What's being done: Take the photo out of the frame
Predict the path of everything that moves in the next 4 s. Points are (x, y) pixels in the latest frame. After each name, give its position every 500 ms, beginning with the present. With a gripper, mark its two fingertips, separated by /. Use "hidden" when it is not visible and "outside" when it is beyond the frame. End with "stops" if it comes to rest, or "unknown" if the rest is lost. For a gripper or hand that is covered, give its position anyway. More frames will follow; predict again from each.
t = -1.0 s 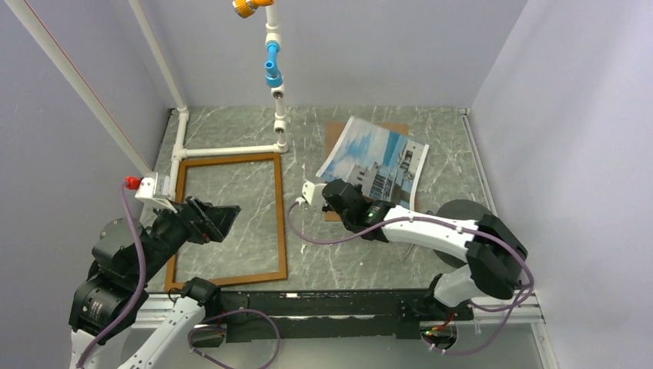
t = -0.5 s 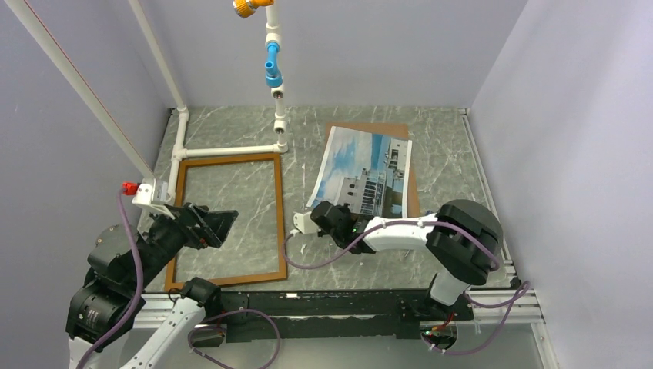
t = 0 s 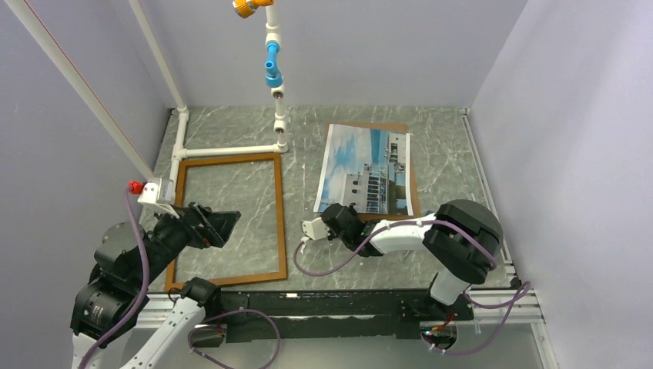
robot's left gripper: (212, 207)/(239, 210) (212, 207)/(239, 210) (213, 208)/(240, 211) (214, 208)/(241, 211) (217, 209)/(243, 212) (219, 205)/(246, 207) (199, 192)/(228, 192) (150, 192)/(185, 189) (134, 190)/(171, 186)
robot's right gripper: (343, 208)/(343, 208) (345, 205)/(345, 205) (344, 206)/(344, 204) (347, 211)/(345, 202) (350, 221)/(348, 200) (346, 218)/(359, 189) (395, 177)/(432, 165) (438, 170)/(475, 169) (455, 169)/(489, 169)

